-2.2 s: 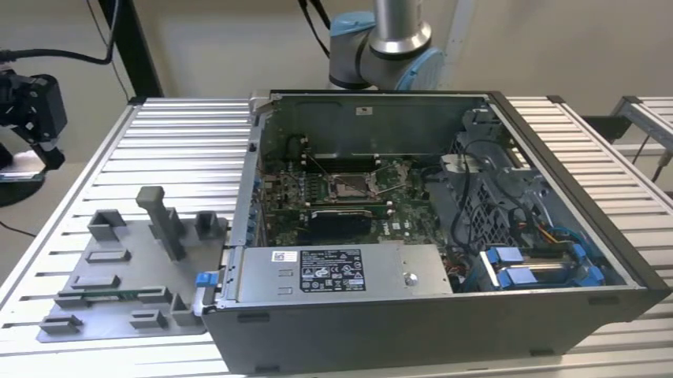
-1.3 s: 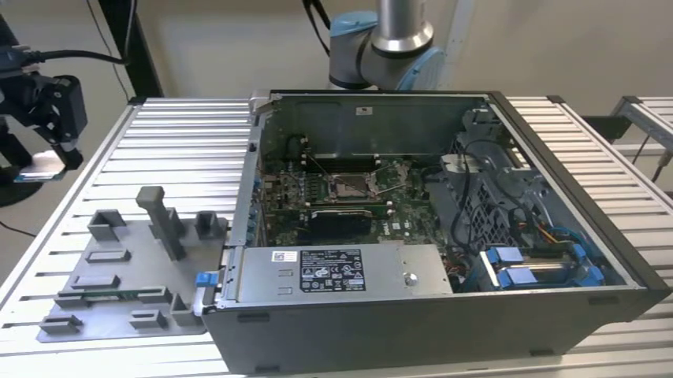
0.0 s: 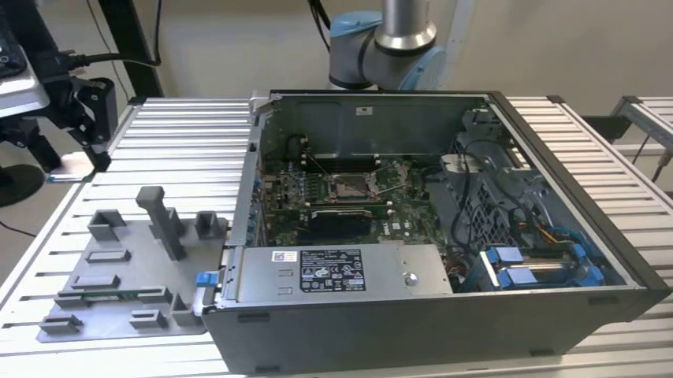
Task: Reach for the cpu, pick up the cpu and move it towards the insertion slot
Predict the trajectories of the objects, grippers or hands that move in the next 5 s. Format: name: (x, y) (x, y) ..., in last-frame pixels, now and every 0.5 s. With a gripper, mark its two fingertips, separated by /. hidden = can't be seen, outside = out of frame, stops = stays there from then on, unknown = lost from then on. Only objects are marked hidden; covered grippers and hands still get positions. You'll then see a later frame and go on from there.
square silver CPU chip: (71, 168) (81, 168) (93, 169) (105, 170) (115, 171) (124, 172) (133, 173) (142, 174) (150, 175) (158, 175) (165, 176)
gripper: (76, 173)/(76, 173) (88, 174)/(88, 174) (99, 175)/(99, 175) (109, 176)/(109, 176) (119, 177)/(119, 177) (128, 178)/(128, 178) (137, 179)/(137, 179) (145, 180)/(145, 180) (154, 181)/(154, 181) (162, 182)/(162, 182) (169, 183)/(169, 183)

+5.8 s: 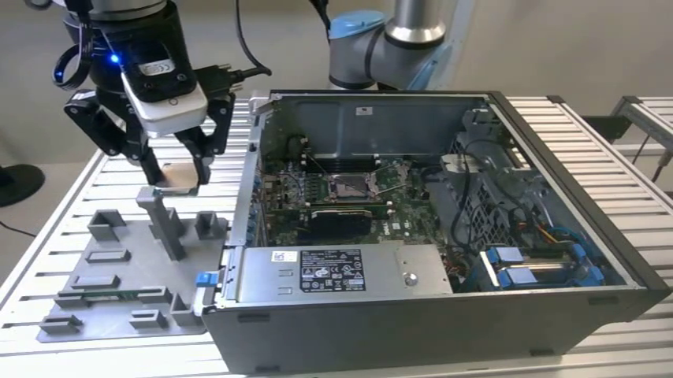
square silver CPU chip: (178, 177) (188, 179) (198, 181) (207, 183) (217, 185) (226, 187) (235, 189) (243, 191) (251, 192) (259, 194) (266, 195)
gripper: (181, 184)/(181, 184) (191, 186)/(191, 186) (201, 188)/(201, 188) (211, 190)/(211, 190) (220, 192)/(220, 192) (229, 194)/(229, 194) (238, 196)/(238, 196) (247, 198)/(247, 198) (255, 199)/(255, 199) (262, 201)/(262, 201) (269, 202)/(269, 202)

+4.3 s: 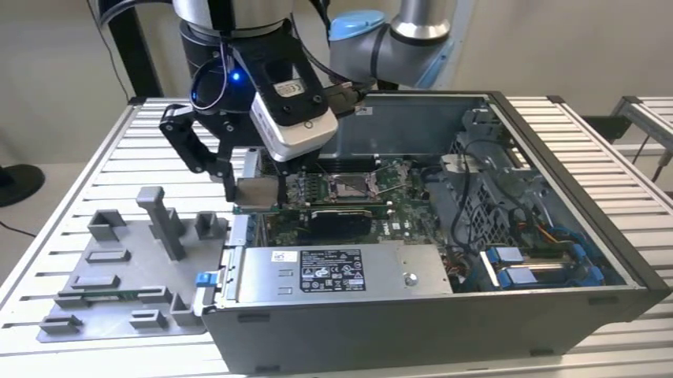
square silver CPU chip: (257, 193) (263, 195) (270, 196) (277, 197) (282, 198) (287, 199) (294, 200) (299, 201) (307, 202) (315, 203) (333, 202)
gripper: (259, 200)/(259, 200) (266, 201)/(266, 201) (273, 202)/(273, 202) (279, 204)/(279, 204) (285, 204)/(285, 204) (291, 205)/(291, 205) (297, 206)/(297, 206) (302, 207)/(302, 207) (308, 208)/(308, 208) (316, 208)/(316, 208) (331, 208)/(331, 208)

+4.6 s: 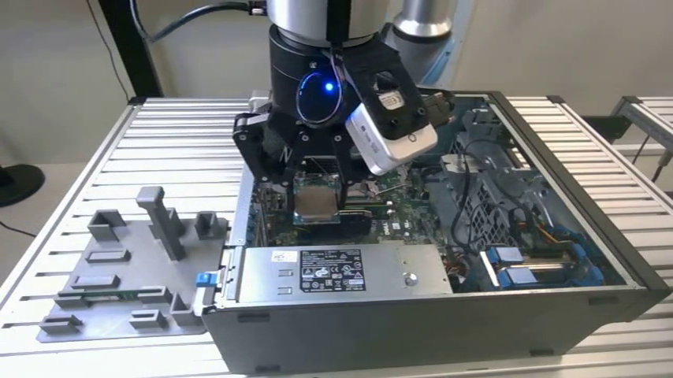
square silver CPU chip: (317, 204) (337, 201) (357, 199) (377, 196) (390, 194) (397, 193) (405, 191) (408, 190) (408, 190) (406, 187) (404, 182)
gripper: (318, 208)/(318, 208) (335, 207)/(335, 207) (357, 205)/(357, 205) (377, 201)/(377, 201) (396, 197)/(396, 197) (406, 195)/(406, 195) (407, 195)/(407, 195) (408, 195)/(408, 195) (408, 194)/(408, 194) (406, 192)/(406, 192) (404, 185)/(404, 185)

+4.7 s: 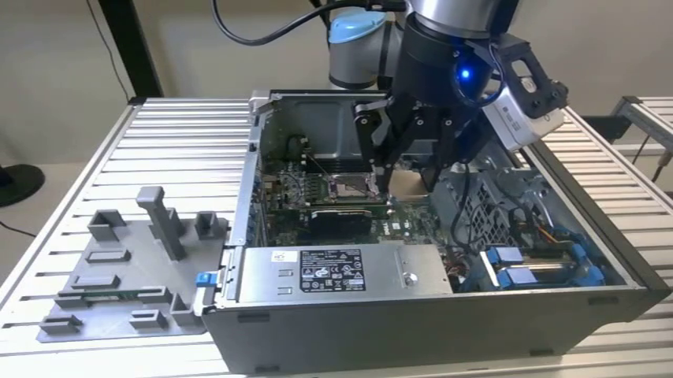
square silver CPU chip: (406, 186) (403, 179) (401, 173) (399, 167) (396, 161) (395, 155) (393, 150) (391, 145) (389, 140) (387, 137) (385, 133)
gripper: (406, 190)/(406, 190) (403, 183)/(403, 183) (401, 178)/(401, 178) (399, 171)/(399, 171) (396, 164)/(396, 164) (394, 159)/(394, 159) (392, 154)/(392, 154) (390, 149)/(390, 149) (388, 145)/(388, 145) (387, 142)/(387, 142) (385, 138)/(385, 138)

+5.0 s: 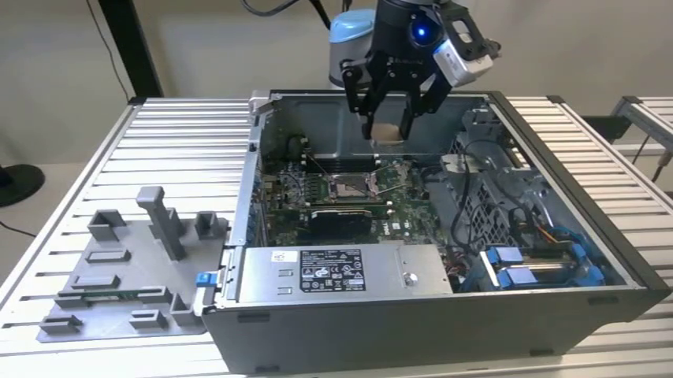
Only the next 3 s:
square silver CPU chip: (385, 133) (385, 132) (386, 131) (385, 128) (381, 123) (377, 118) (373, 113)
gripper: (385, 138)/(385, 138) (384, 136)/(384, 136) (386, 136)/(386, 136) (384, 131)/(384, 131) (381, 126)/(381, 126) (375, 121)/(375, 121) (371, 117)/(371, 117)

